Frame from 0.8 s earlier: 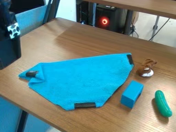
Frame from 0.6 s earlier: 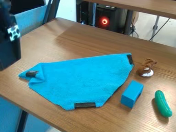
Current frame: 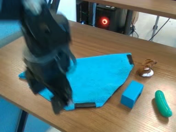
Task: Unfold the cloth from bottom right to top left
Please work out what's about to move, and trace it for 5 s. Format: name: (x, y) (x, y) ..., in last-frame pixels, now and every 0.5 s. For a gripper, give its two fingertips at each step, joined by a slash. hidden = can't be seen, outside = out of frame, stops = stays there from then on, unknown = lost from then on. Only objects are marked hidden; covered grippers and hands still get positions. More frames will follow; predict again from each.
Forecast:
blue cloth: (81, 80) (81, 80) (81, 80) (81, 80) (79, 79) (79, 77) (79, 76) (78, 73) (77, 68) (78, 70) (78, 70)
black robot gripper: (57, 114)/(36, 93) (71, 113)/(56, 93) (80, 112)/(70, 93) (81, 111)/(74, 95) (78, 106)/(74, 99) (76, 86)/(74, 84) (75, 73)/(73, 71) (74, 60)/(71, 59) (76, 47)/(73, 46) (76, 48)/(71, 45) (73, 33)/(60, 24)

